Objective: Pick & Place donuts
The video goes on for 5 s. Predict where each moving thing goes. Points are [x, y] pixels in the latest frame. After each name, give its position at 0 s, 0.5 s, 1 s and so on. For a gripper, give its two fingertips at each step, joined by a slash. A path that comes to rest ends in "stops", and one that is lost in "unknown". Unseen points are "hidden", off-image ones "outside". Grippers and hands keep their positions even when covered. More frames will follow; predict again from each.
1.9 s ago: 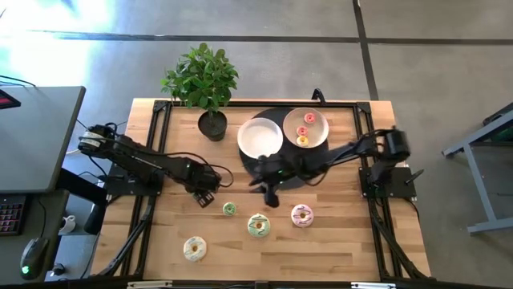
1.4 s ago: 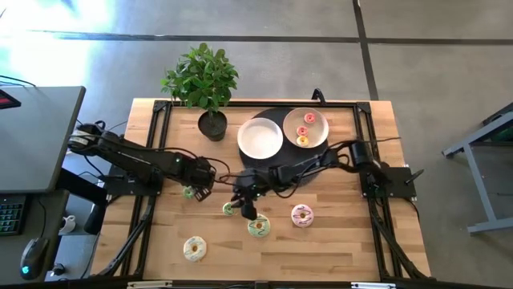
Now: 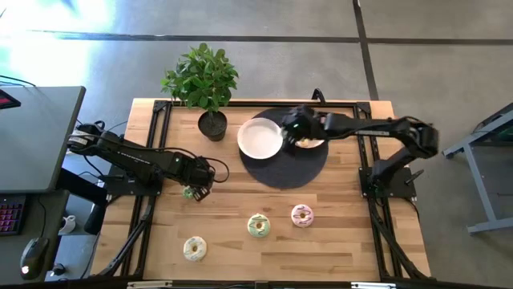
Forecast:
small green donut: [285, 132] hidden hidden hidden hidden hidden [317, 127] stops
small green donut: [188, 192] [188, 192] [188, 192] [188, 192] hidden hidden hidden hidden [294, 127] [295, 129] [296, 131]
robot's left gripper: [194, 176]/[199, 183] [195, 175]/[200, 182] [196, 173]/[200, 180] [193, 180]/[198, 187] [187, 190]/[192, 196] [196, 189]/[196, 190] [235, 169]/[235, 170] [280, 134]/[281, 134] [295, 126]/[295, 127] [294, 127]/[296, 130] [291, 128]/[294, 132]
robot's right gripper: [286, 131]/[286, 131] [319, 123]/[319, 123] [316, 126]/[317, 125] [310, 126]/[315, 121] [303, 126]/[308, 122] [297, 126]/[301, 122] [305, 148]/[308, 143] [318, 155]/[322, 150] [331, 159]/[336, 155] [329, 160]/[334, 156] [309, 146]/[313, 141]

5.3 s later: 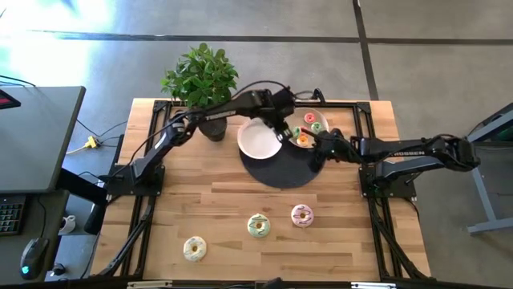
large pink donut: [302, 215] [302, 215] [301, 212] [292, 198] [283, 185] [276, 163] [271, 128] [261, 127] [259, 129] stops
robot's left gripper: [281, 124]/[284, 129] [267, 127]/[269, 133] [244, 128]/[246, 134] [221, 138]/[224, 145] [223, 152]/[226, 158] [225, 151]/[228, 156] stops
robot's right gripper: [307, 150]/[311, 146] [304, 174]/[306, 168] [305, 201]/[305, 194] [305, 212]/[305, 205] [299, 208]/[299, 204] [280, 152]/[281, 152] [273, 128]/[274, 128] [264, 124]/[265, 123] [262, 130]/[265, 125] [267, 165]/[268, 159] [262, 206]/[263, 199]

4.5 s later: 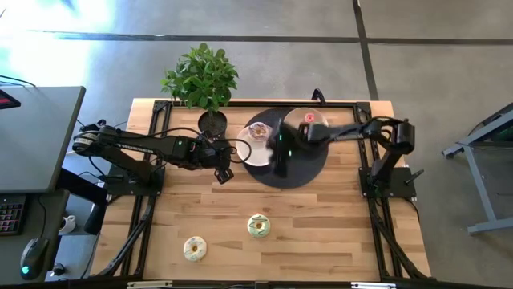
large green donut: [258, 226] [258, 226] [259, 227] [260, 199] [263, 153] [269, 138] [269, 145] stops
robot's left gripper: [227, 151]/[230, 156] [228, 150]/[231, 156] [225, 174]/[227, 181] [202, 211]/[203, 218] [199, 223]/[200, 229] [202, 221]/[203, 228] [202, 221]/[203, 228] [202, 221]/[203, 228] [198, 228]/[199, 234] [194, 237]/[195, 243] [197, 239]/[197, 240]
robot's right gripper: [267, 165]/[268, 159] [262, 206]/[263, 199] [263, 224]/[264, 217] [262, 222]/[263, 221] [266, 153]/[266, 153] [274, 136]/[274, 136] [274, 145]/[274, 144] [275, 145]/[277, 141] [281, 147]/[283, 143] [279, 160]/[281, 155] [279, 160]/[280, 155]

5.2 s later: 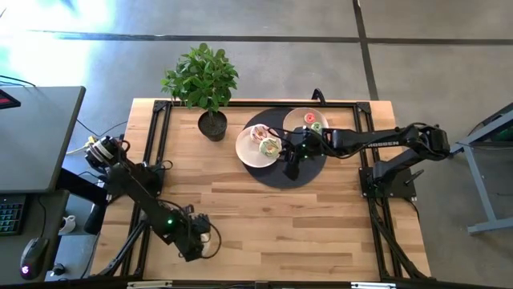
large white donut: [200, 242] [222, 211] [244, 169] [249, 146] stops
robot's left gripper: [200, 235]/[200, 236] [216, 217]/[216, 217] [242, 167]/[242, 167] [249, 143]/[249, 143] [250, 149]/[250, 149] [249, 147]/[249, 147] [251, 138]/[251, 141] [250, 134]/[252, 139] [246, 141]/[247, 145] [213, 143]/[214, 148] [201, 150]/[202, 156]
robot's right gripper: [278, 159]/[279, 154] [276, 158]/[278, 153] [275, 159]/[277, 153] [275, 159]/[277, 154] [276, 159]/[277, 154] [275, 159]/[277, 154] [275, 159]/[277, 153] [275, 159]/[277, 153] [287, 154]/[289, 149] [316, 155]/[316, 149] [319, 161]/[319, 155]

